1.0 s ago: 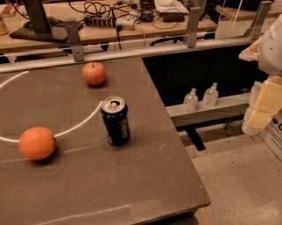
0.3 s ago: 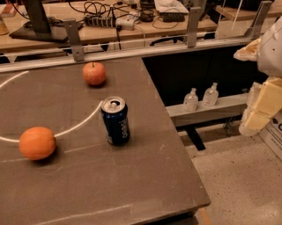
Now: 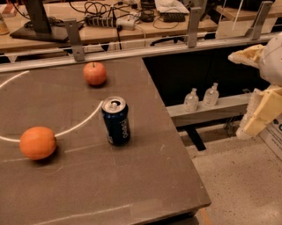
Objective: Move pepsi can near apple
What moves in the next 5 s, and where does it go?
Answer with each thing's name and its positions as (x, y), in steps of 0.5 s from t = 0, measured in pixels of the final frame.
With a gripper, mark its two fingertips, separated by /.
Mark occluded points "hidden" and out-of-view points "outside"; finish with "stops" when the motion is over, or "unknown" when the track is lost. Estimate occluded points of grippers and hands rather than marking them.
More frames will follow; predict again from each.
blue pepsi can: (116, 121) (116, 121) (116, 121) (116, 121) (116, 121) (116, 121) (116, 121) (116, 121) (116, 121) (123, 99) (124, 79)
robot gripper: (230, 58)/(240, 135) (212, 59)/(229, 142) (194, 58)/(214, 145) (185, 66)/(200, 150) (161, 76)/(170, 152) (145, 87)/(144, 154) (133, 92)/(127, 153) (121, 98)/(115, 152) (113, 104)/(104, 139) (118, 83)/(111, 111) (119, 64)/(111, 87)

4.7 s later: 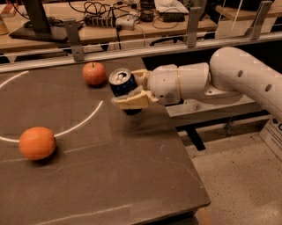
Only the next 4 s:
blue pepsi can: (126, 91) (124, 73) (122, 67) (121, 67) (119, 67) (117, 68) stops
robot gripper: (120, 76)/(113, 101) (119, 58)/(110, 80) (118, 53)/(108, 72) (118, 54)/(107, 71) (117, 54)/(106, 69) (116, 55)/(104, 70) (115, 55)/(101, 71) (128, 50)/(105, 79) (149, 49)/(120, 83)

